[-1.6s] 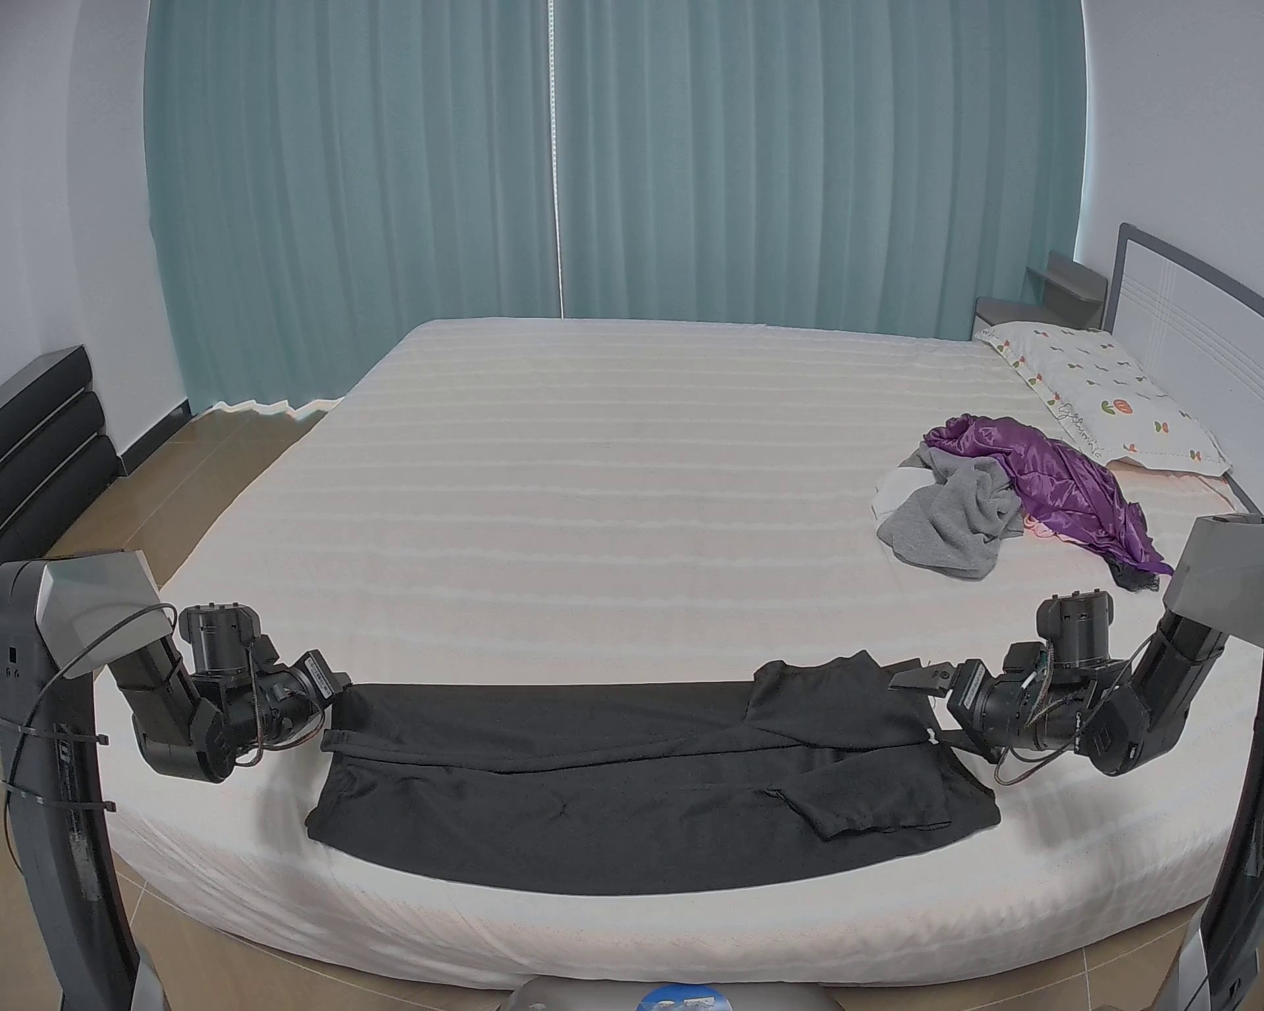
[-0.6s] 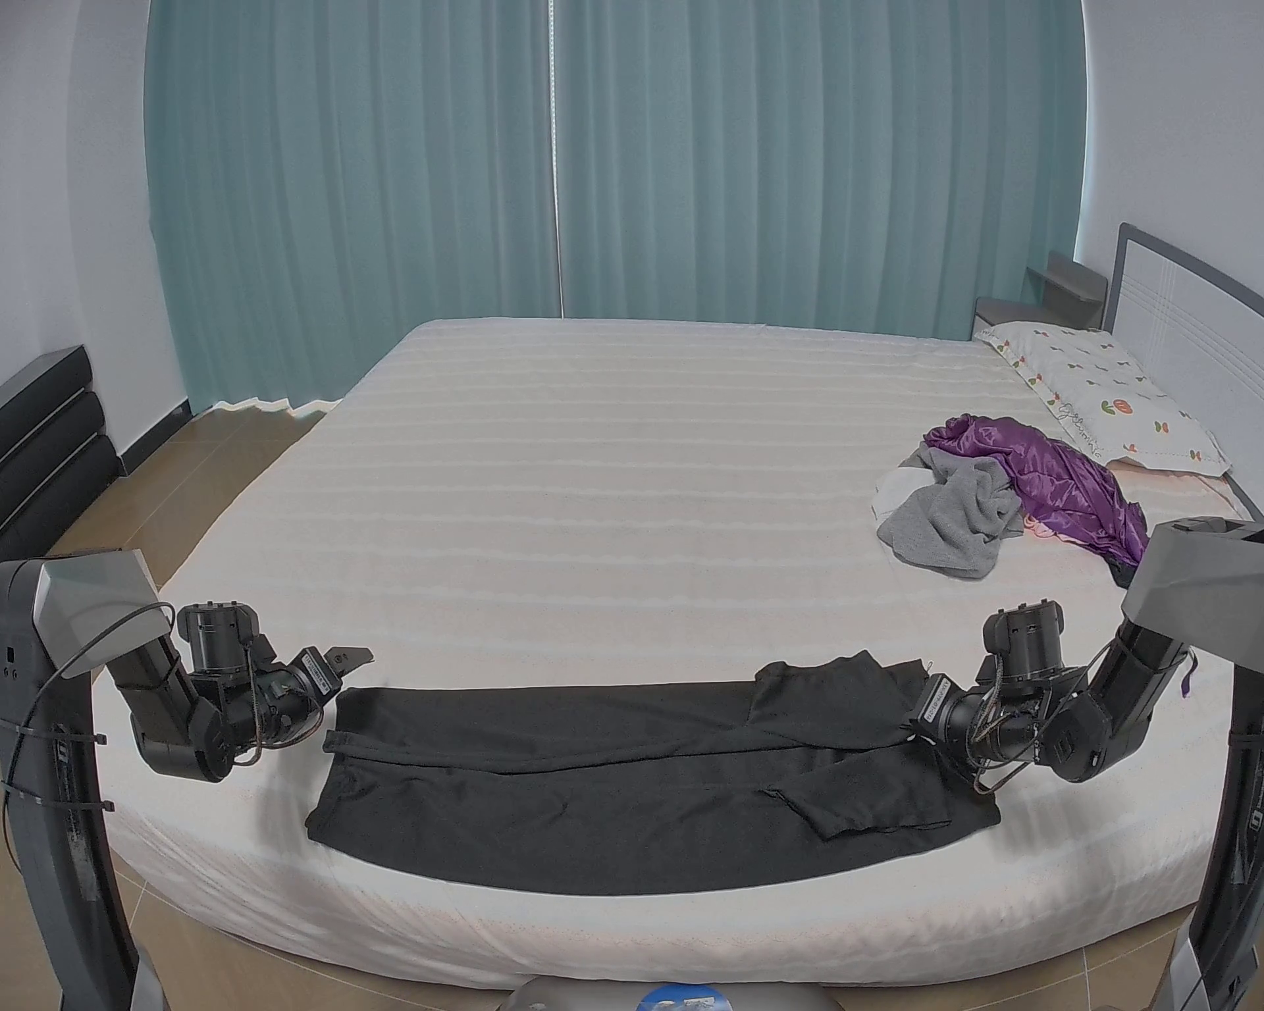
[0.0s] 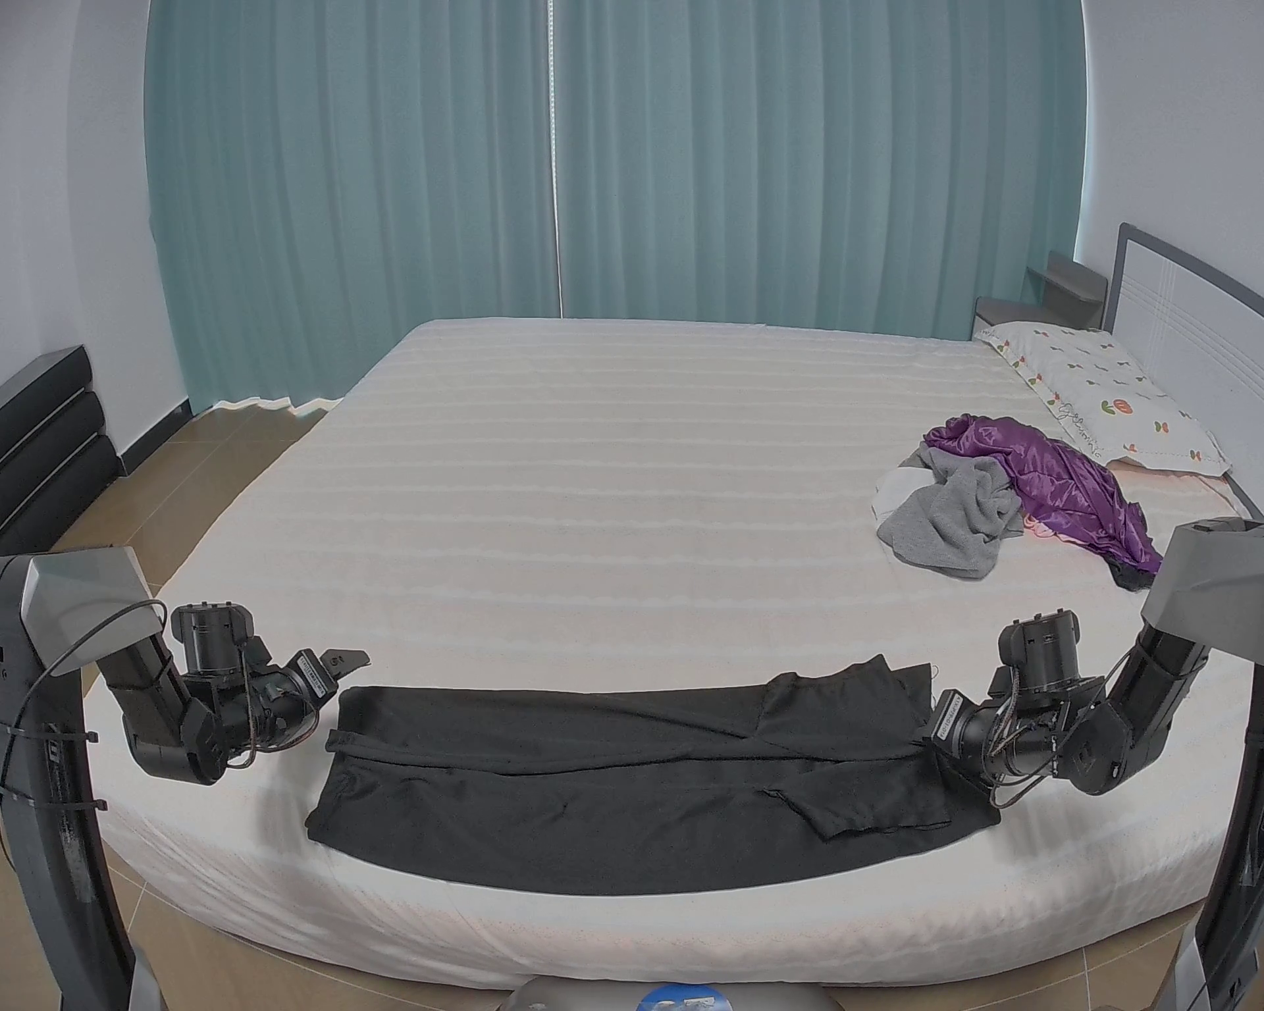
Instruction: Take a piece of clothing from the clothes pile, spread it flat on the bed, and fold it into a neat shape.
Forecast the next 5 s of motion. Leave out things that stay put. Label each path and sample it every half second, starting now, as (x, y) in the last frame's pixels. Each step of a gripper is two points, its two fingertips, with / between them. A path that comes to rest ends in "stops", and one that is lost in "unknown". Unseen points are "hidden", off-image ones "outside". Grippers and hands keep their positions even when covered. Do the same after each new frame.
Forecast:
robot's left gripper: (317, 701)/(364, 656) (324, 744)/(379, 699) (349, 723)/(355, 718) (333, 667)/(336, 663) (317, 651)/(320, 648) (328, 716)/(332, 714) (307, 741)/(368, 697) (317, 735)/(382, 702) (324, 746)/(391, 720) stops
robot's right gripper: (918, 738)/(922, 740) (922, 738)/(926, 741) (919, 737)/(923, 740) (919, 687)/(922, 690) (927, 698)/(930, 701) (920, 740)/(924, 742) (901, 722)/(945, 757) (917, 695)/(962, 744) (922, 693)/(957, 750) stops

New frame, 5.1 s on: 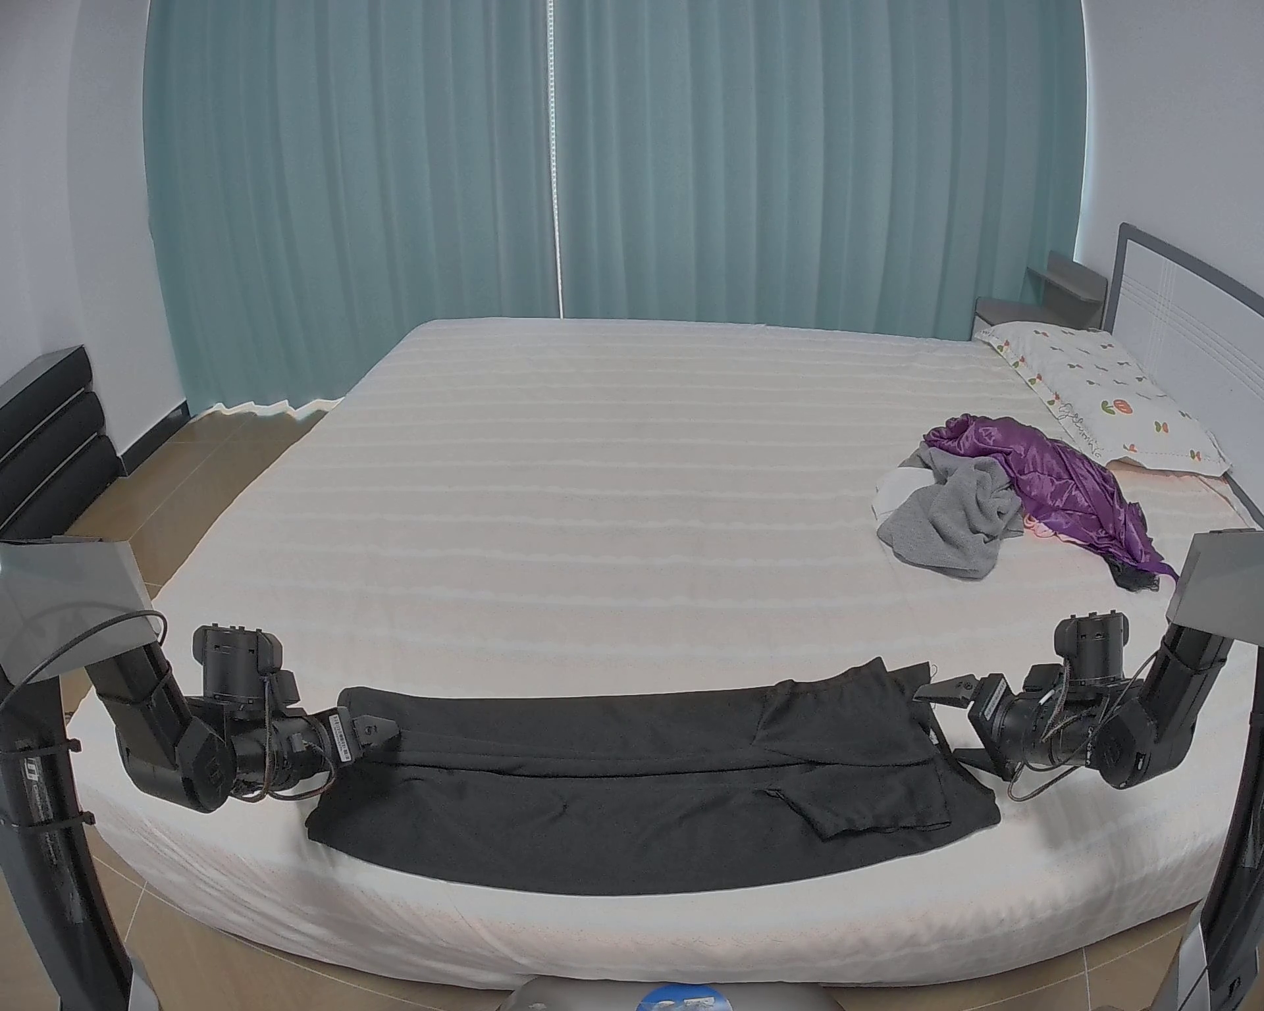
black garment: (654, 786) (654, 786) (654, 786) (654, 786) (654, 776) (655, 764) (656, 756) (649, 756) (623, 756) (577, 754) (525, 752)
robot's left gripper: (322, 746)/(393, 727) (332, 754)/(405, 735) (367, 751)/(372, 750) (368, 747)/(374, 745) (370, 738)/(375, 735) (373, 729)/(378, 727) (373, 721)/(378, 718) (377, 721)/(383, 718) (383, 695)/(388, 692) (400, 659)/(406, 656) (461, 652)/(468, 649)

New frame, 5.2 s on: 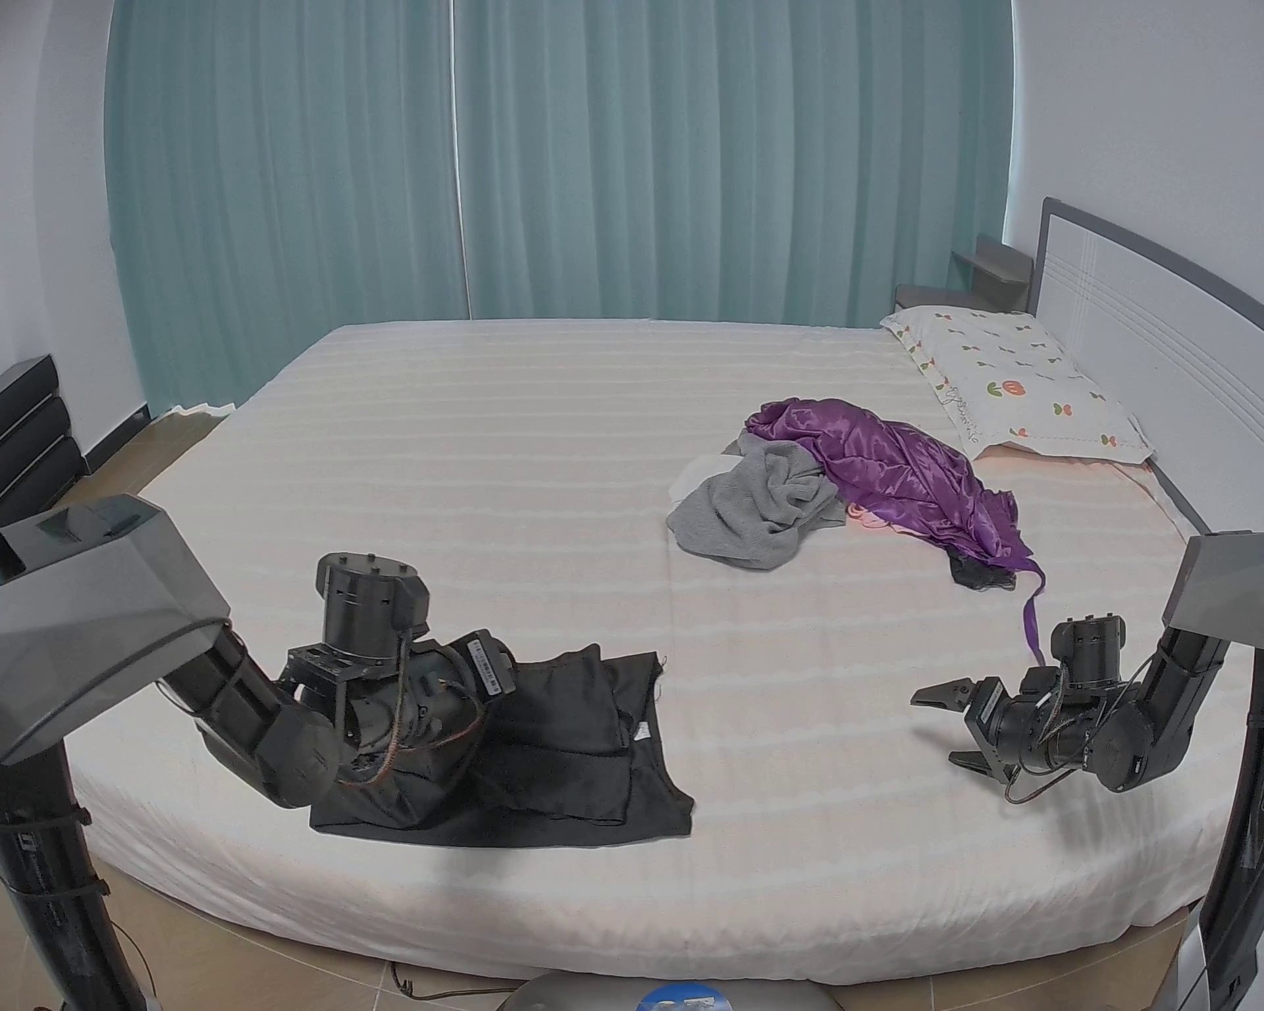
black garment: (504, 752) (472, 760) (471, 760) (470, 760) (502, 763) (580, 765) (675, 766) (691, 780) (691, 782) (705, 785) (721, 792)
robot's left gripper: (493, 662)/(499, 659) (536, 667)/(550, 662) (502, 689)/(584, 648) (436, 692)/(491, 624) (406, 727)/(443, 655) (408, 731)/(443, 658) stops
robot's right gripper: (917, 700)/(954, 755) (916, 700)/(953, 756) (917, 700)/(954, 756) (915, 702)/(952, 757) (914, 703)/(952, 757) (916, 698)/(954, 752) (904, 683)/(949, 736) (877, 685)/(930, 735) (865, 693)/(919, 740) (809, 709)/(877, 747) (739, 741)/(829, 754)

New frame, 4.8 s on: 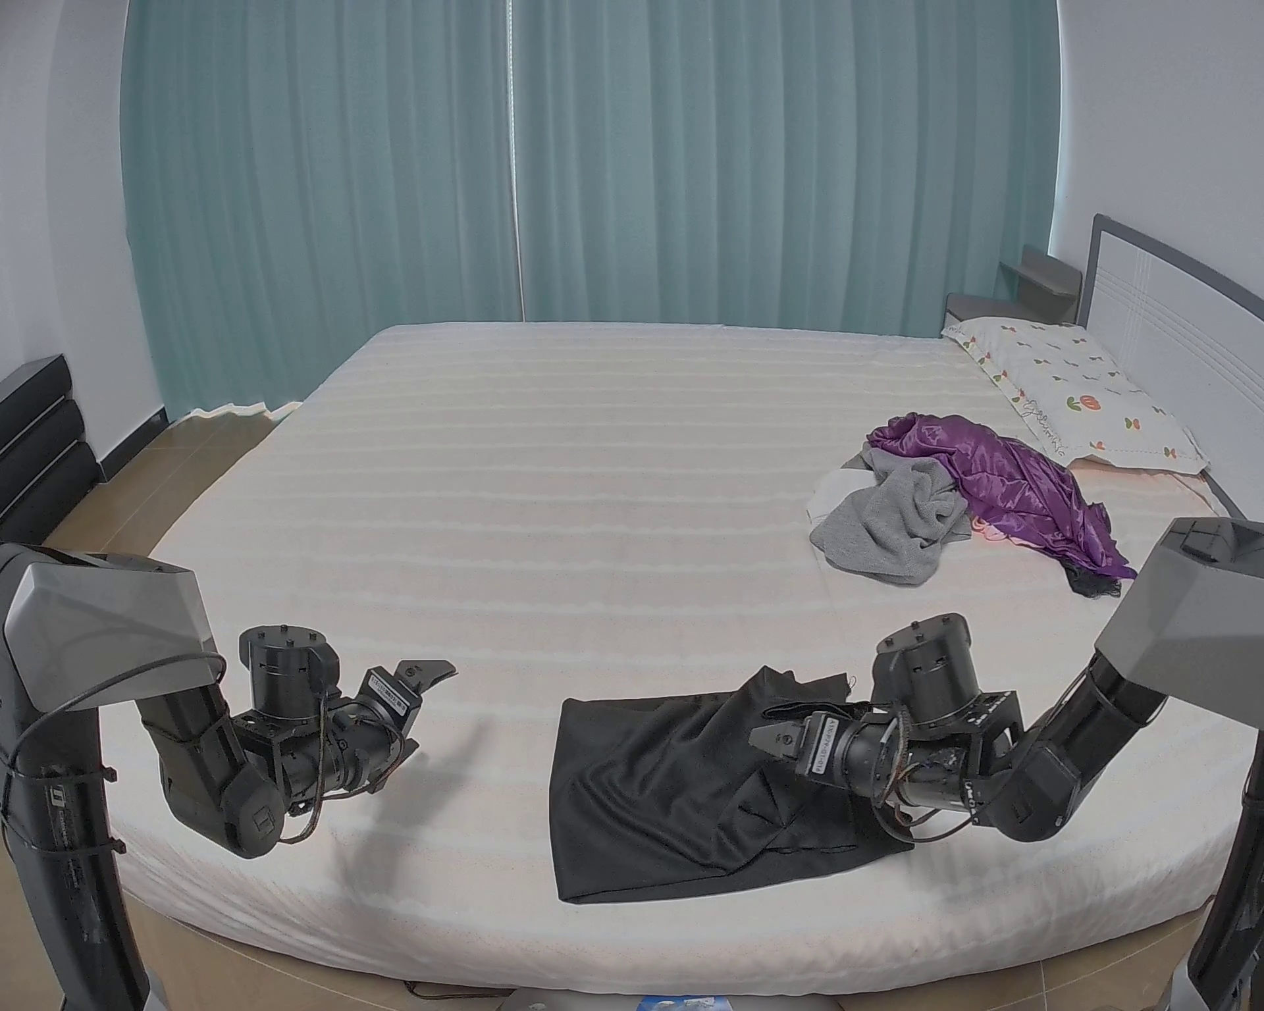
robot's right gripper: (760, 735)/(843, 759) (741, 763)/(833, 765) (835, 767)/(841, 767) (877, 785)/(883, 785) (850, 755)/(935, 764) (786, 702)/(868, 732) (738, 722)/(819, 751) (778, 669)/(849, 706) (820, 626)/(880, 666) (806, 647)/(869, 677) (849, 656)/(852, 658)

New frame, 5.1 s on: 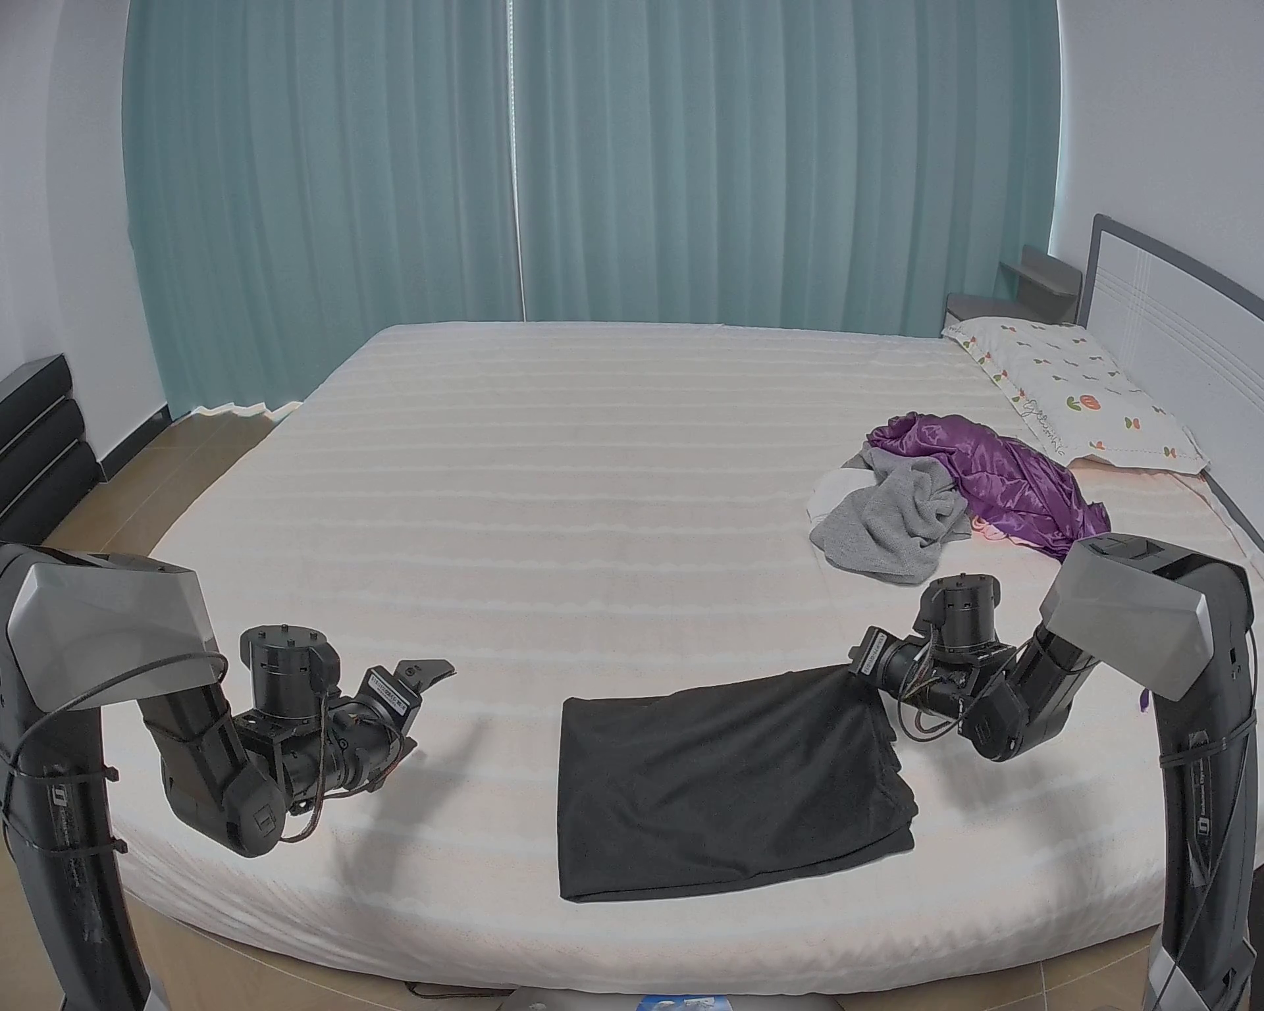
robot's right gripper: (856, 654)/(859, 656) (861, 653)/(868, 657) (844, 676)/(902, 706) (858, 741)/(908, 754) (907, 777)/(911, 777) (922, 797)/(925, 797) (887, 790)/(943, 789) (918, 808)/(922, 808) (926, 817)/(929, 817) (938, 822)/(941, 822) (905, 793)/(960, 797)

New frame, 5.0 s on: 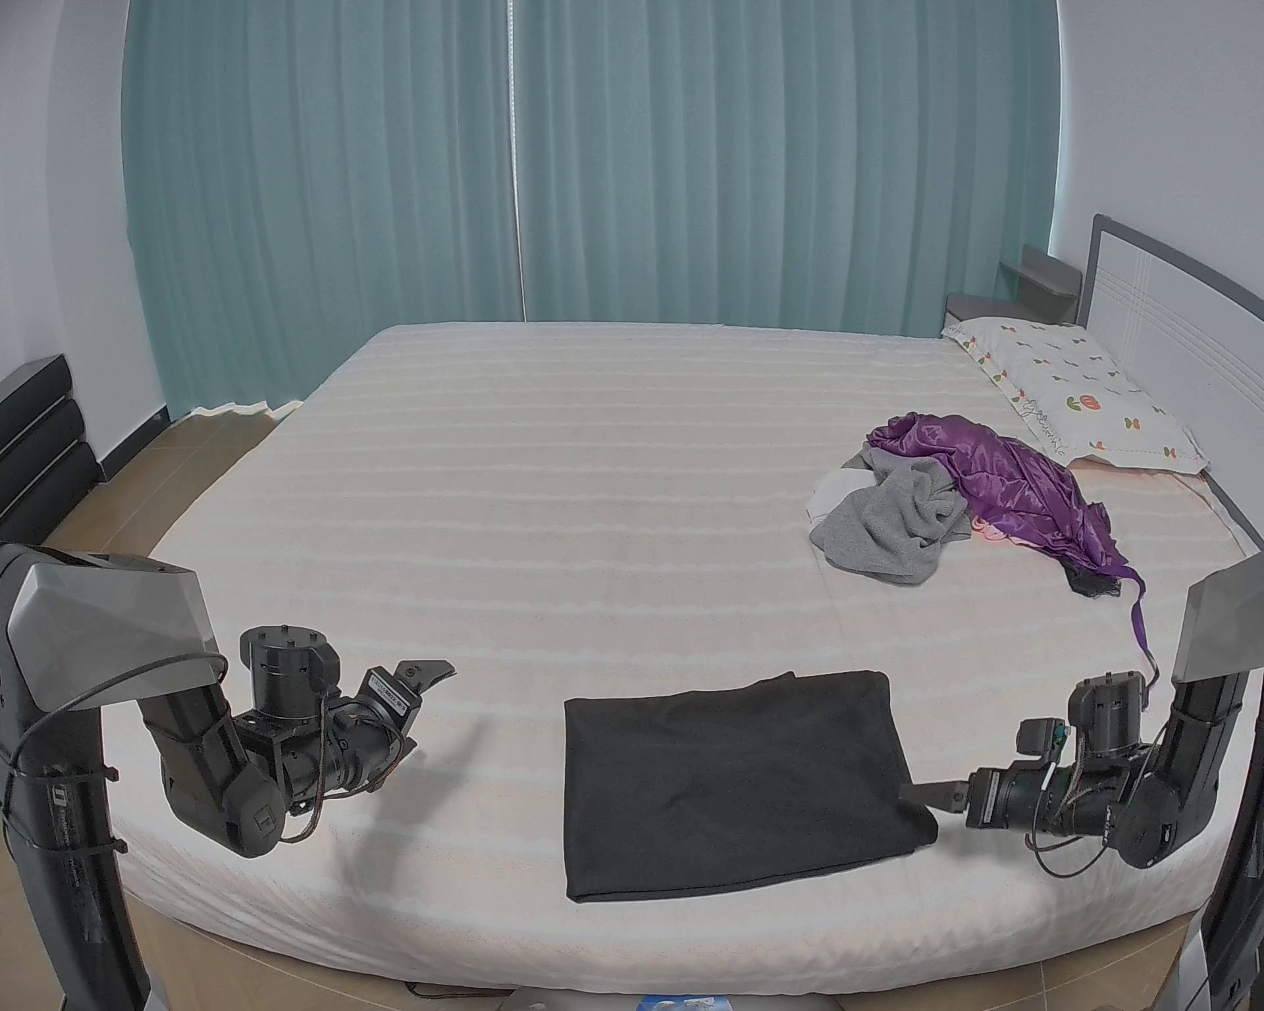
black garment: (743, 786) (743, 786) (743, 786) (743, 784) (743, 786) (743, 786) (738, 784) (716, 775) (694, 766) (677, 773) (663, 791)
robot's left gripper: (412, 738)/(449, 667) (412, 739)/(449, 668) (412, 739)/(449, 668) (412, 739)/(449, 669) (412, 740)/(449, 669) (412, 739)/(449, 669) (412, 739)/(449, 668) (413, 732)/(449, 661) (430, 729)/(467, 659) (432, 722)/(469, 652) (456, 713)/(509, 658)
robot's right gripper: (905, 793)/(960, 797) (866, 668)/(919, 693) (864, 667)/(878, 676) (874, 659)/(876, 661) (882, 664)/(884, 666) (868, 649)/(905, 678) (915, 655)/(950, 711) (947, 666)/(973, 730) (944, 671)/(969, 735) (940, 677)/(966, 740) (902, 689)/(936, 745)

